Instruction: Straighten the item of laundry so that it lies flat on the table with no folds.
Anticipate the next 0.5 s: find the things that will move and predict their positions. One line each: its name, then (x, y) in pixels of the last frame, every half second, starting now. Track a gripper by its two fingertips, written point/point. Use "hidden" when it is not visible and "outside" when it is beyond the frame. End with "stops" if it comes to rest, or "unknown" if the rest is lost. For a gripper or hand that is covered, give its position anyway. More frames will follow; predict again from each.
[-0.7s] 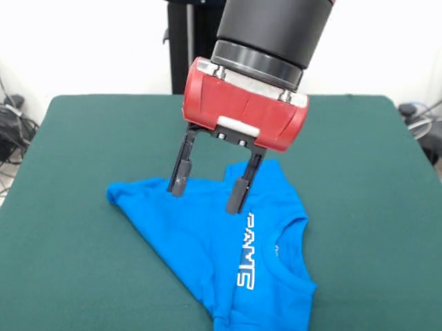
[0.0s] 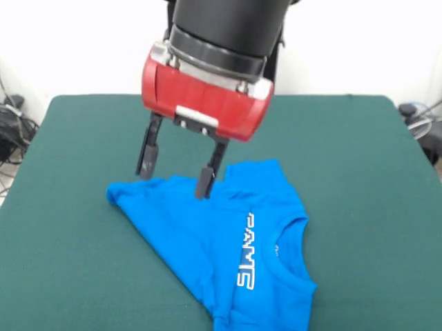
gripper: (196, 195)/(154, 181) (208, 274)/(165, 262)

